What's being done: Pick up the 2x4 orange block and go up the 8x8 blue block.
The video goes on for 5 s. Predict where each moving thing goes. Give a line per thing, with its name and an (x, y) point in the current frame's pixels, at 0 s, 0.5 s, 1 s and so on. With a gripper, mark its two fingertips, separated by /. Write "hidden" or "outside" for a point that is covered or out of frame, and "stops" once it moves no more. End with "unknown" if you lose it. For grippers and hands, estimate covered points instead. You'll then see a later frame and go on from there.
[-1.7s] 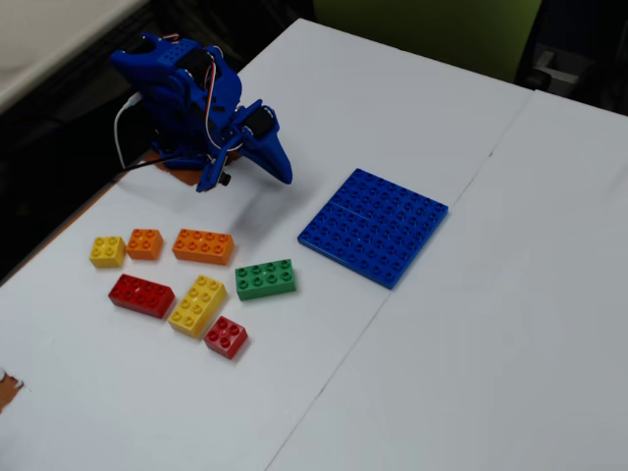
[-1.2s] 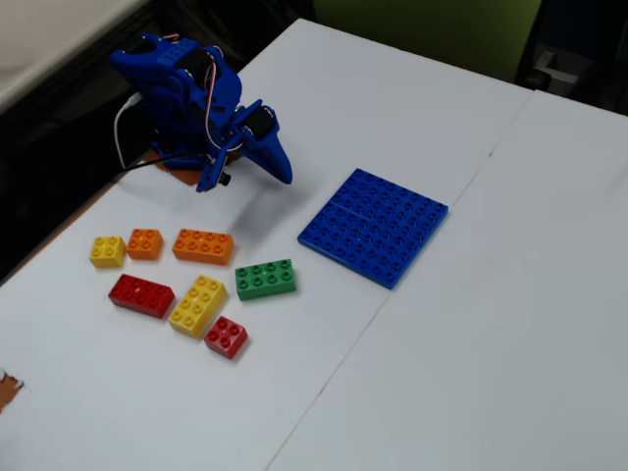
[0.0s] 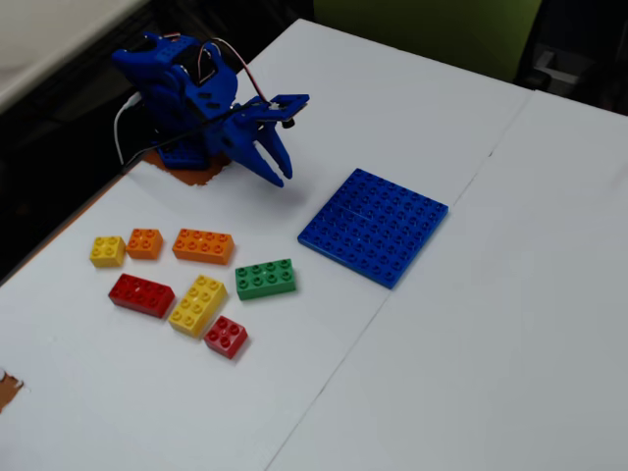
orange 2x4 block: (203, 246) (203, 246) (203, 246) (203, 247) (203, 247) (202, 247) (265, 208) (327, 169) (371, 160) (371, 180) (360, 177)
blue robot gripper: (282, 186)/(290, 178) (243, 209)/(252, 191) (204, 231)/(214, 205) (190, 245)/(200, 216) (193, 254)/(202, 226) (196, 262)/(203, 235) (255, 223)/(269, 196) (313, 184)/(335, 156) (355, 174)/(379, 147) (359, 192)/(376, 167) (350, 190)/(365, 164)

